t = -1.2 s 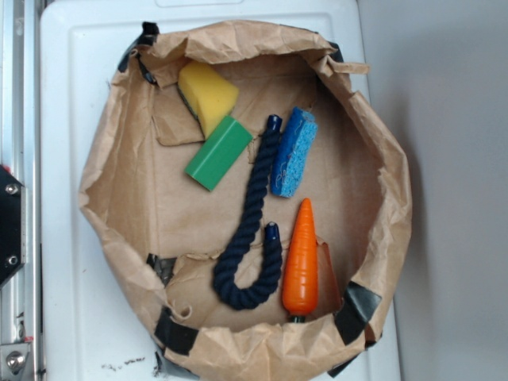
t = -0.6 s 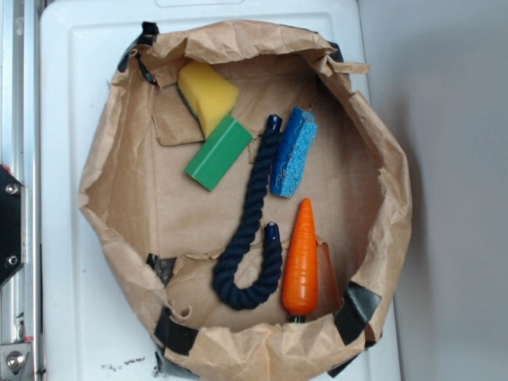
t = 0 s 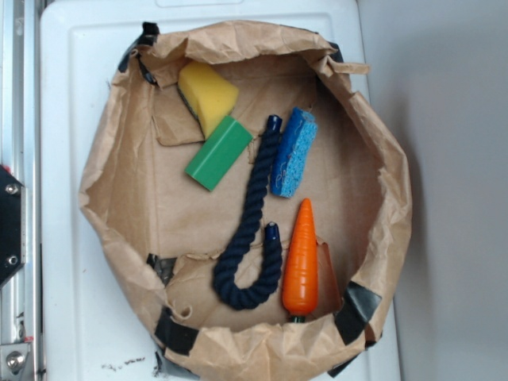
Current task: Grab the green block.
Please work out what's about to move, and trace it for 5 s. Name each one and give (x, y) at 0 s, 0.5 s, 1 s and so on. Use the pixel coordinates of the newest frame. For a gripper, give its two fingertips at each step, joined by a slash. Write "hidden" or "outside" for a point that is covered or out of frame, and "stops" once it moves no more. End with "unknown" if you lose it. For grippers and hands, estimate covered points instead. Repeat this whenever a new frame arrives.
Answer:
robot gripper: outside outside outside (242, 165)/(270, 258) (250, 127)/(286, 203) (247, 100)/(286, 170) (238, 96)/(277, 165) (219, 104)/(262, 162) (201, 125)/(248, 172) (201, 151)/(253, 200) (212, 138)/(265, 184)

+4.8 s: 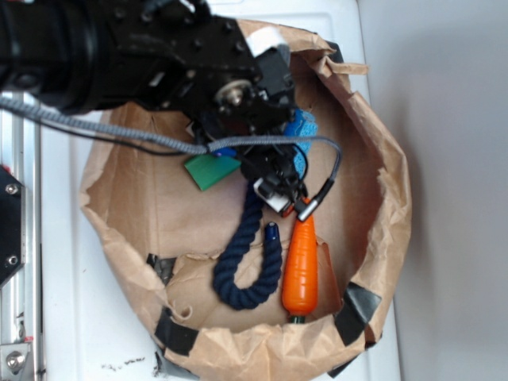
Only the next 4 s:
green block: (220, 158) (221, 160) (221, 160) (221, 160) (224, 162) (232, 169) (240, 175) (228, 175) (220, 175)
dark blue rope: (250, 230) (250, 230) (250, 230) (250, 230) (253, 230) (262, 229) (270, 229) (259, 230) (252, 231)
blue sponge: (294, 152) (294, 152) (294, 152) (294, 152) (295, 152) (299, 153) (303, 154) stops
robot gripper: (210, 141)/(263, 188) (211, 139)/(264, 185) (194, 135)/(242, 181) (163, 127)/(202, 172) (172, 133)/(211, 177) (196, 148)/(230, 188) (219, 163)/(248, 198) (205, 161)/(237, 198) (197, 160)/(229, 198)

